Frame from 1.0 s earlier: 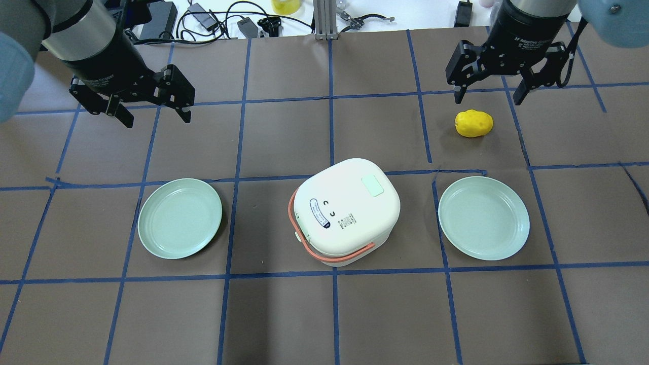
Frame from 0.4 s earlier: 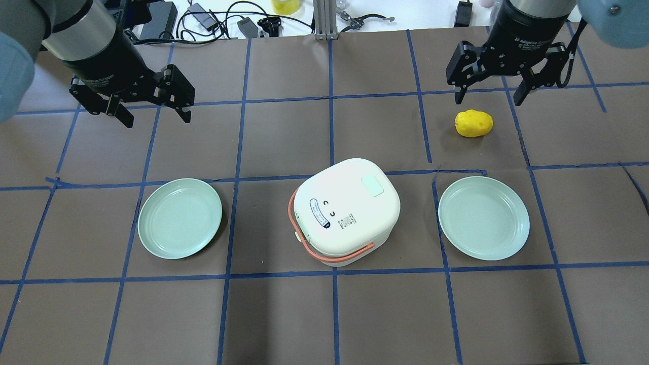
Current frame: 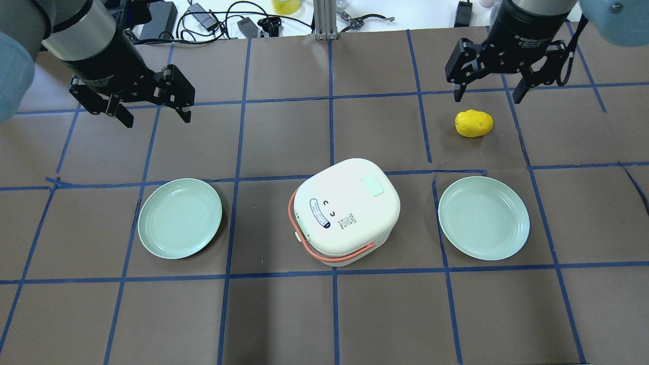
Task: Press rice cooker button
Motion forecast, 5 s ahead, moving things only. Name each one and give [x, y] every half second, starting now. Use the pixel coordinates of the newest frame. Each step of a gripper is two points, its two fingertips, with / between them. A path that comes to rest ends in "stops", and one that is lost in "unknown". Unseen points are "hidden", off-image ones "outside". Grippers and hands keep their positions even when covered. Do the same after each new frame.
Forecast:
robot's right gripper: [460, 95]/[515, 97] [461, 94]/[517, 96] [462, 99]/[517, 101] [461, 97]/[515, 99] [452, 105]/[470, 106] [413, 143]/[413, 143] [391, 166]/[391, 166] [383, 178]/[383, 178] stops

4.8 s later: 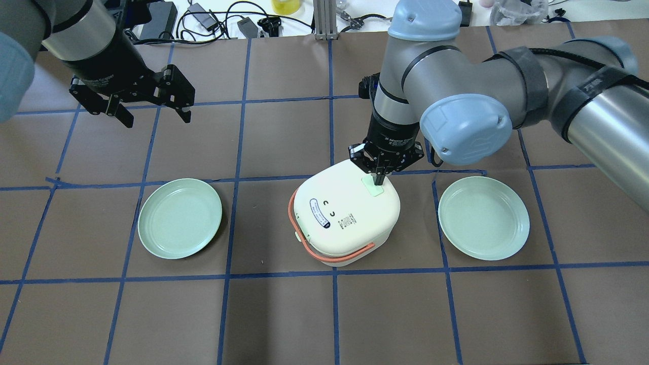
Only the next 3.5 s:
robot's right gripper: [379, 180]/[379, 180] [378, 180]/[378, 180] [378, 182]/[378, 182] [370, 170]/[371, 170] [343, 124]/[379, 132] [370, 99]/[426, 105] [441, 83]/[497, 90] [459, 80]/[516, 89]

